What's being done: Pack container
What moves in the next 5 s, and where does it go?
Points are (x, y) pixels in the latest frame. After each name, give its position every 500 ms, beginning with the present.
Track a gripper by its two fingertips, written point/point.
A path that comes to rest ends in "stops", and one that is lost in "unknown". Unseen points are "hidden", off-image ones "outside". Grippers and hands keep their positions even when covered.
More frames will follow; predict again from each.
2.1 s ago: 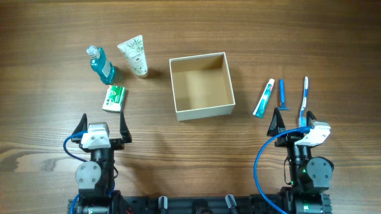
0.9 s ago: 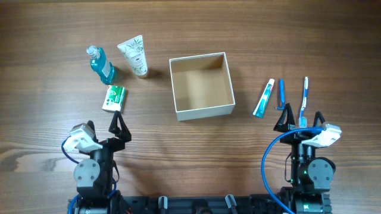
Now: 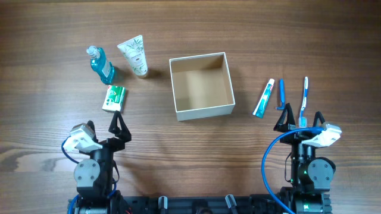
robot's left gripper: (92, 121)/(117, 112) (92, 121)/(117, 112) (97, 123)/(122, 114) (91, 111)/(118, 99) (88, 106)/(119, 94) (87, 74)/(119, 65) (105, 38)/(137, 44) (111, 33)/(141, 42) (125, 42)/(144, 50) (132, 49)/(138, 51) (135, 50)/(135, 50)
robot's right gripper: (289, 105)/(317, 112) (292, 104)/(313, 113) (281, 104)/(305, 111) (277, 87)/(306, 94) (276, 84)/(306, 91) (277, 89)/(308, 96) stops

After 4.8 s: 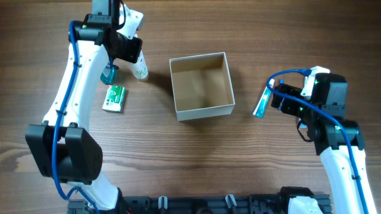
white lotion tube with leaf print: (136, 59) (137, 59) (160, 49) (190, 47) (206, 54) (211, 59) (212, 61) stops
robot's left gripper: (135, 50)/(135, 50) (135, 49)/(135, 49) (141, 39)/(141, 39) (188, 40)/(188, 40) (208, 45)/(208, 45) (210, 47)/(210, 47) (209, 45)/(214, 45) (206, 44)/(217, 45) (157, 32)/(175, 31) (72, 47)/(94, 37) (80, 57)/(103, 51)

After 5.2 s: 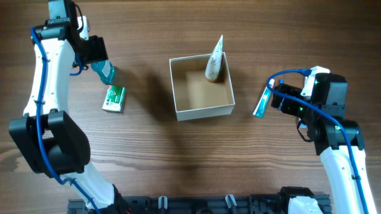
teal mouthwash bottle: (102, 65) (102, 65) (102, 65) (102, 65) (103, 65) (104, 64) (115, 64) (166, 64) (180, 68) (187, 69) (194, 69)
robot's left gripper: (85, 59)/(105, 55) (89, 61)/(109, 58) (90, 57)/(109, 55) (92, 58)/(112, 57) (98, 59)/(109, 58) (100, 59)/(107, 58) (104, 52)/(112, 51) (165, 55)/(174, 55) (174, 61)/(183, 61) (181, 57)/(189, 57) (189, 59)/(201, 60)

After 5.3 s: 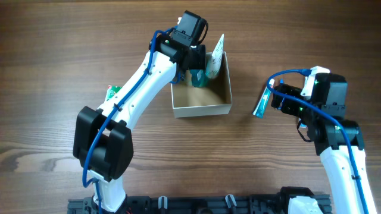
green and white soap pack: (114, 99) (114, 99) hidden (114, 99) (114, 99) (114, 99) (114, 99) (114, 99) (117, 98) (118, 94) (134, 83)
robot's left gripper: (189, 58)/(203, 59) (188, 55)/(203, 56) (176, 52)/(195, 53) (82, 72)/(113, 62) (91, 85)/(119, 82) (104, 95)/(129, 95) (109, 99)/(132, 100) (109, 98)/(132, 100) (114, 99)/(126, 100) (114, 99)/(126, 100) (123, 76)/(136, 76)

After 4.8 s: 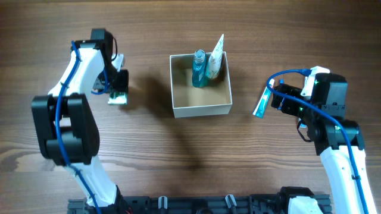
green and white soap pack: (118, 92) (157, 76) (182, 83) (185, 84) (188, 84) (199, 87) stops
robot's left gripper: (115, 91)/(127, 91) (155, 75)/(169, 74) (180, 83)/(193, 82) (180, 83)/(194, 82) (178, 83)/(195, 82) (178, 83)/(195, 82) (154, 75)/(177, 73) (106, 78)/(135, 66) stops
robot's right gripper: (276, 89)/(306, 97) (276, 90)/(306, 97) (276, 90)/(306, 97) (276, 90)/(306, 97) (276, 90)/(306, 98) (276, 90)/(306, 98) (274, 89)/(304, 96) (284, 79)/(316, 87) (267, 76)/(294, 88) (253, 67)/(277, 82) (251, 75)/(275, 89)

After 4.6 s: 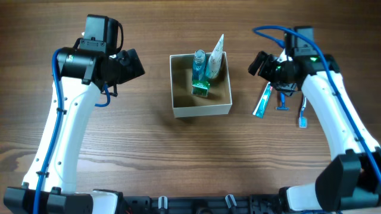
teal and white toothpaste tube: (264, 98) (264, 98) (264, 98) (264, 98) (264, 98) (264, 98) (263, 98) (262, 97) (262, 96) (266, 86) hidden
robot's right gripper: (251, 69)/(275, 83) (251, 77)/(275, 90) (251, 84)/(276, 93) (251, 87)/(277, 95) (251, 89)/(276, 97) (258, 92)/(270, 96) (260, 93)/(267, 95) (263, 93)/(265, 94) (264, 93)/(265, 93) (268, 81)/(269, 82) (247, 65)/(248, 64)

